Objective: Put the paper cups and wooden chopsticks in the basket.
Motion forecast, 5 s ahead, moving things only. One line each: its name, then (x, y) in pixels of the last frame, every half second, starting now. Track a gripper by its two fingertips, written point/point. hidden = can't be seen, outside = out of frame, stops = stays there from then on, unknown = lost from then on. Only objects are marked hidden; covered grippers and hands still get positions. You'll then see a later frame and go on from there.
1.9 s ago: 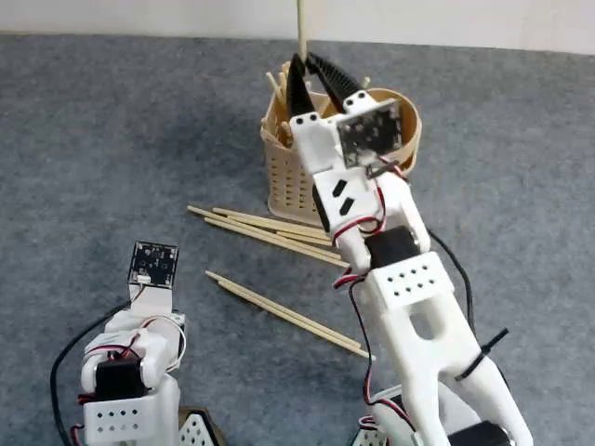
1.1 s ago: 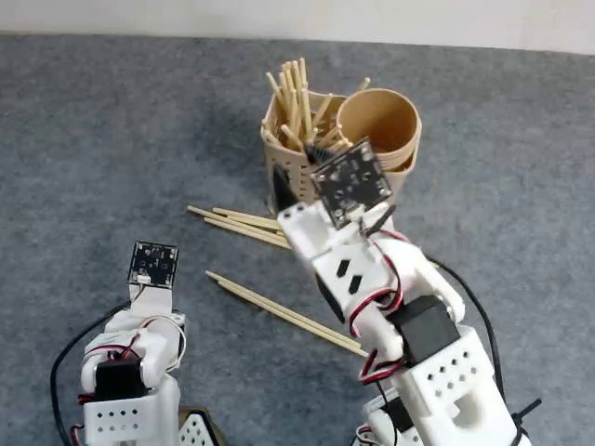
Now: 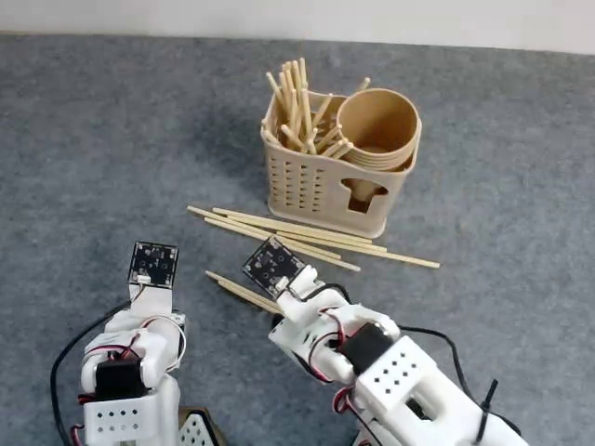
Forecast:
wooden chopstick: (283, 308) (282, 307) (282, 307) (282, 307) (283, 304) (286, 296) (291, 270) (299, 221) (302, 172) (285, 104) (324, 5)
wooden chopstick: (296, 320) (296, 320) (296, 320) (296, 320) (297, 318) (300, 311) (302, 287) (305, 242) (298, 190) (278, 125) (320, 22)
right gripper: (281, 316)/(304, 296) (294, 323)/(315, 303) (298, 323)/(317, 304) (297, 330)/(315, 312) (300, 326)/(311, 314) (301, 315)/(309, 307) (299, 290)/(308, 282) (300, 247)/(312, 242) (291, 194)/(308, 189) (270, 127)/(291, 122) (313, 8)/(332, 8)

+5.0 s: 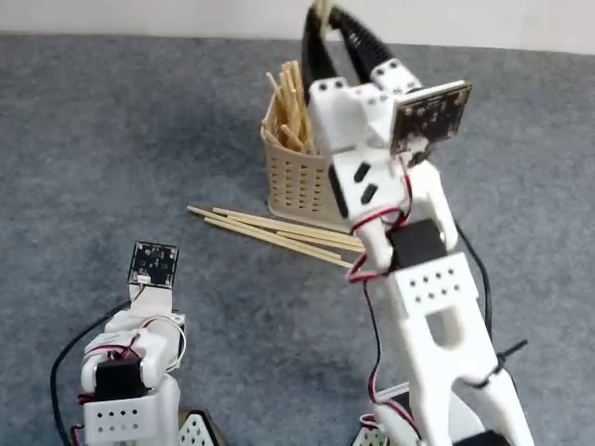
wooden chopstick: (324, 5) (323, 39) (324, 71) (304, 133) stops
wooden chopstick: (320, 22) (320, 56) (321, 91) (309, 156) stops
wooden chopstick: (358, 249) (358, 249) (358, 249) (358, 249) (358, 249) (358, 249) (358, 249) (358, 249) (356, 256) (354, 266) (354, 266)
right gripper: (313, 8)/(332, 8) (312, 46)/(330, 47) (306, 86)/(328, 80) (316, 85)/(349, 77) (258, 183)/(286, 163) (262, 252)/(288, 229) (269, 275)/(291, 252) (280, 266)/(299, 243) (285, 261)/(299, 243) (282, 261)/(289, 252) (273, 251)/(280, 242)

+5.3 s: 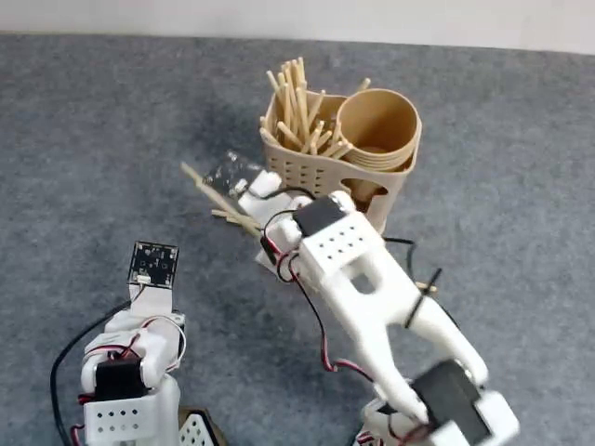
wooden chopstick: (249, 222) (237, 175) (271, 87) (286, 77) (281, 85) (245, 122) (245, 122) (245, 122) (245, 124) (246, 118) (274, 109)
wooden chopstick: (266, 240) (253, 200) (279, 113) (291, 102) (300, 101) (304, 117) (304, 117) (304, 117) (305, 117) (302, 117) (298, 117)
right gripper: (268, 244)/(275, 236) (258, 221)/(268, 214) (264, 96)/(280, 92) (280, 89)/(294, 84) (292, 89)/(311, 81) (300, 98)/(334, 83) (217, 162)/(248, 137) (189, 149)/(217, 125) (202, 133)/(217, 117) (211, 113)/(221, 102) (251, 94)/(262, 88)

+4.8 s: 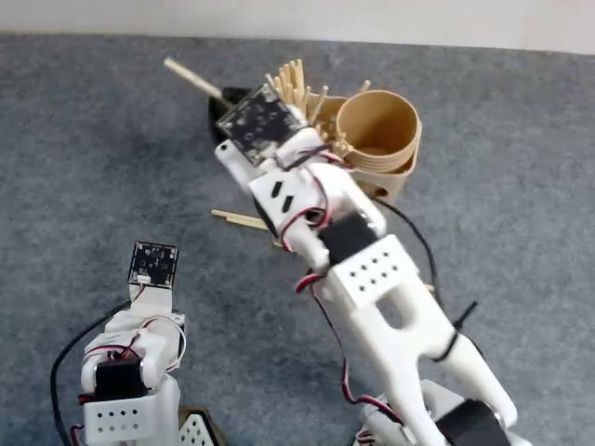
wooden chopstick: (247, 112) (314, 104) (315, 134) stops
wooden chopstick: (291, 228) (291, 228) (291, 228) (291, 228) (291, 228) (291, 228) (291, 228) (291, 228) (285, 240) (280, 238) (278, 219)
wooden chopstick: (306, 235) (306, 235) (306, 235) (306, 235) (306, 235) (306, 235) (306, 235) (306, 235) (301, 247) (298, 252) (297, 245)
wooden chopstick: (354, 266) (354, 266) (354, 266) (354, 266) (354, 266) (354, 266) (354, 266) (354, 266) (354, 269) (350, 278) (342, 290)
right gripper: (214, 98)/(226, 90) (306, 88)/(316, 85) (330, 66)/(366, 53) (311, 152)/(347, 133) (294, 253)/(325, 231) (289, 281)/(315, 256) (291, 261)/(312, 232) (292, 259)/(311, 231) (294, 260)/(305, 242) (293, 254)/(299, 243) (290, 242)/(298, 233)

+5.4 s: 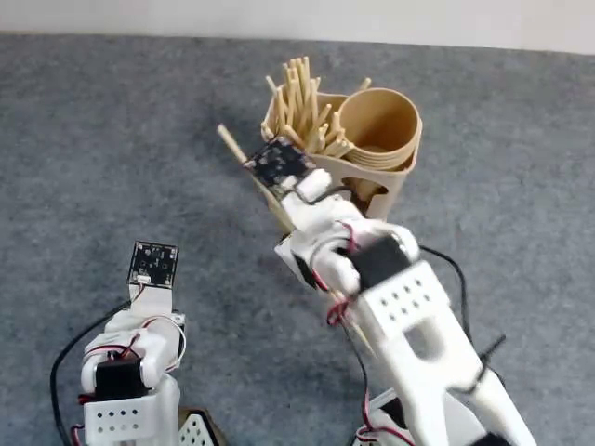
wooden chopstick: (276, 204) (263, 119) (270, 67) (301, 36) (328, 23) (317, 65) (305, 106) (298, 131) stops
wooden chopstick: (297, 240) (293, 198) (288, 142) (305, 98) (321, 74) (311, 108) (300, 141) (294, 162) stops
wooden chopstick: (337, 299) (344, 307) (346, 308) (346, 308) (346, 308) (346, 308) (346, 308) (346, 308) hidden hidden hidden
right gripper: (287, 232)/(297, 224) (266, 155)/(281, 147) (258, 82)/(279, 75) (286, 44)/(309, 39) (315, 26)/(339, 22) (315, 58)/(343, 51) (314, 90)/(346, 80) (313, 133)/(346, 119) (310, 192)/(340, 176) (307, 251)/(333, 233) (309, 288)/(332, 270)

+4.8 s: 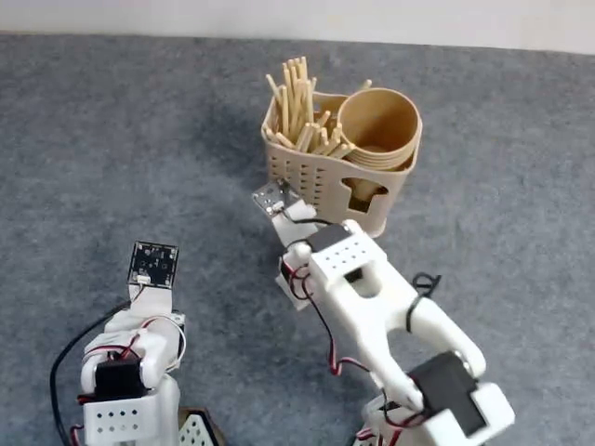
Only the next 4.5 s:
wooden chopstick: hidden hidden (333, 322) (303, 251) (276, 168) (268, 71) (298, 121) (311, 141) stops
right gripper: (305, 286)/(329, 268) (314, 291)/(337, 273) (306, 296)/(312, 291) (282, 223)/(291, 218) (258, 134)/(271, 130) (250, 20)/(270, 18) (283, 50)/(311, 42) (288, 77)/(305, 71) (303, 128)/(309, 126) (350, 174)/(357, 172)

